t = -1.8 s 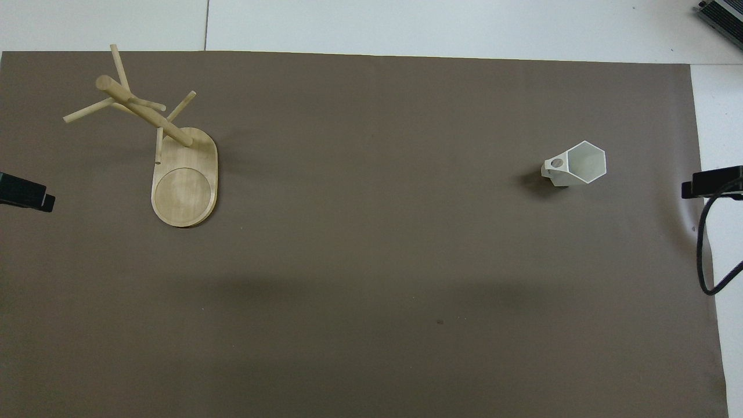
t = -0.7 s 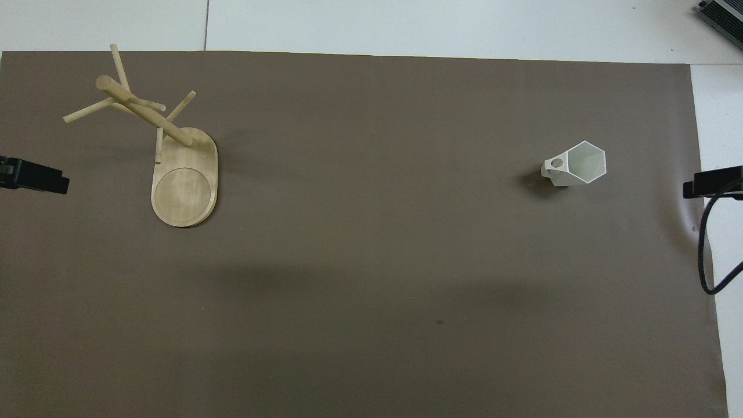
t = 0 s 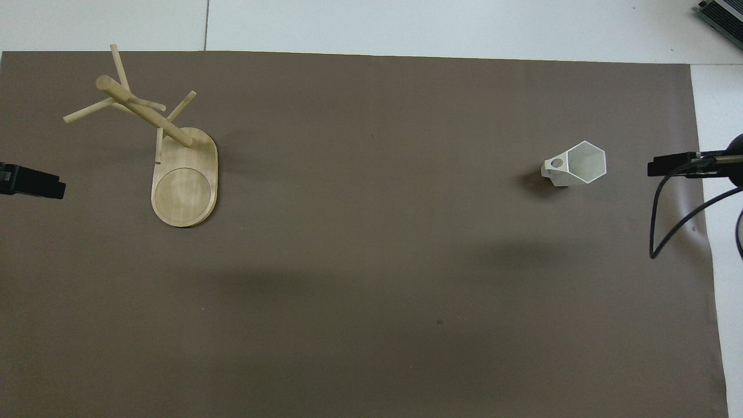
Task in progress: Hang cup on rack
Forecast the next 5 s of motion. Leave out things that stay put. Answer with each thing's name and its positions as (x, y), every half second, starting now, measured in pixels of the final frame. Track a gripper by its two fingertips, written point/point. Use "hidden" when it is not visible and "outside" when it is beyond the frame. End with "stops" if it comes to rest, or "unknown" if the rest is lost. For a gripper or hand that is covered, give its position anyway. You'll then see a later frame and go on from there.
white hexagonal cup: (575, 165) (575, 165) (575, 165) (575, 165) (575, 165) (572, 162) (548, 155) (496, 139) (434, 131) (374, 142) (326, 150)
robot's left gripper: (58, 190)/outside (50, 191)/outside (50, 191)/outside (50, 191)/outside (50, 191)/outside (50, 191)/outside (50, 191)/outside (50, 191)/outside (50, 192)/outside (47, 196)/outside (72, 211)/(21, 183)
robot's right gripper: (706, 169)/(650, 169) (652, 159)/(605, 161) (636, 157)/(592, 158) (622, 157)/(584, 157) (614, 160)/(586, 159) (595, 161)/(592, 161) (575, 160)/(573, 160) (512, 136)/(510, 136) (452, 128)/(450, 127) (396, 146)/(394, 146) (345, 148)/(343, 148)

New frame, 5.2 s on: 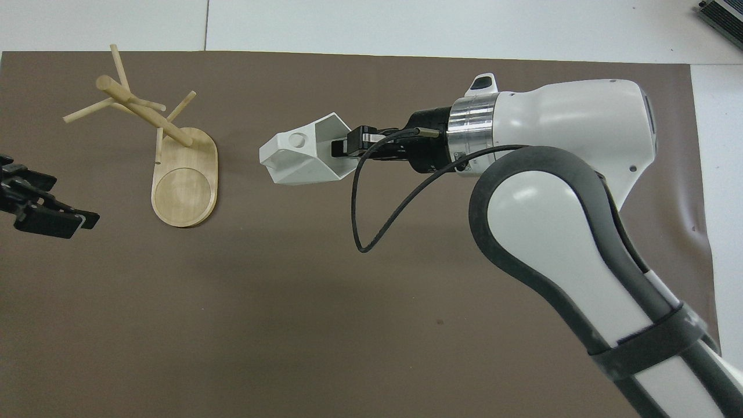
white hexagonal cup: (310, 151) (290, 149) (285, 149) (283, 149) (283, 149) (283, 149) (283, 149) (283, 149) (281, 148) (273, 145) (256, 137)
robot's left gripper: (92, 219)/(51, 185) (123, 228)/(103, 175) (155, 202)/(137, 147) (173, 188)/(156, 132) (235, 190)/(220, 136) (271, 190)/(256, 134) (279, 189)/(264, 131) (282, 183)/(271, 140) (279, 183)/(268, 139) (274, 180)/(262, 137) (257, 170)/(240, 132)
robot's right gripper: (336, 150)/(334, 150) (322, 147)/(319, 147) (314, 150)/(312, 149) (313, 150)/(310, 150) (313, 151)/(311, 150) (313, 152)/(310, 151) (313, 152)/(310, 151) (313, 151)/(310, 151) (314, 153)/(307, 151) (334, 158)/(296, 146) (356, 147)/(317, 132)

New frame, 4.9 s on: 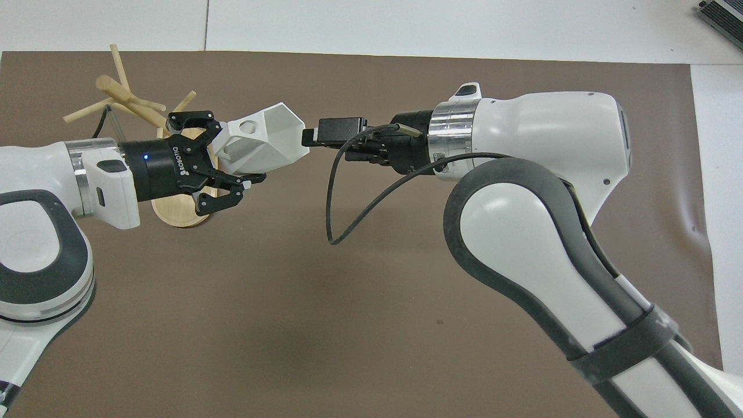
white hexagonal cup: (261, 139) (233, 126) (229, 132) (215, 131) (203, 127) (184, 122) (165, 118) stops
robot's left gripper: (262, 173)/(246, 134) (239, 157)/(214, 125) (240, 165)/(213, 139) (226, 161)/(197, 138) (214, 156)/(183, 135) (202, 150)/(171, 135) (185, 145)/(152, 134) (187, 145)/(156, 137) (186, 143)/(156, 140) (184, 144)/(145, 140) (169, 144)/(131, 141)
robot's right gripper: (345, 153)/(306, 139) (429, 122)/(388, 116) (531, 120)/(486, 121) (625, 130)/(575, 131) (668, 151)/(612, 150) (716, 174)/(656, 169) (736, 203)/(672, 197) (730, 202)/(664, 198) (738, 202)/(671, 197) (738, 207)/(672, 202) (726, 203)/(662, 198)

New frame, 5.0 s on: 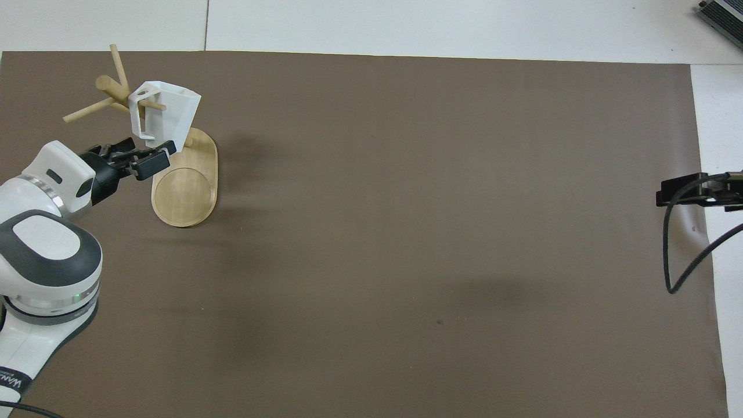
robot's left gripper: (170, 144)/(131, 141) (125, 160)/(86, 147) (83, 177)/(36, 166) (108, 187)/(49, 176) (107, 207)/(42, 189) (98, 203)/(33, 188) (85, 186)/(18, 173) (91, 182)/(25, 168) (95, 190)/(29, 175) (91, 201)/(26, 187) (84, 212)/(17, 198)
robot's right gripper: (726, 204)/(662, 199) (732, 196)/(667, 191) (738, 195)/(672, 190) outside/(677, 190) stops

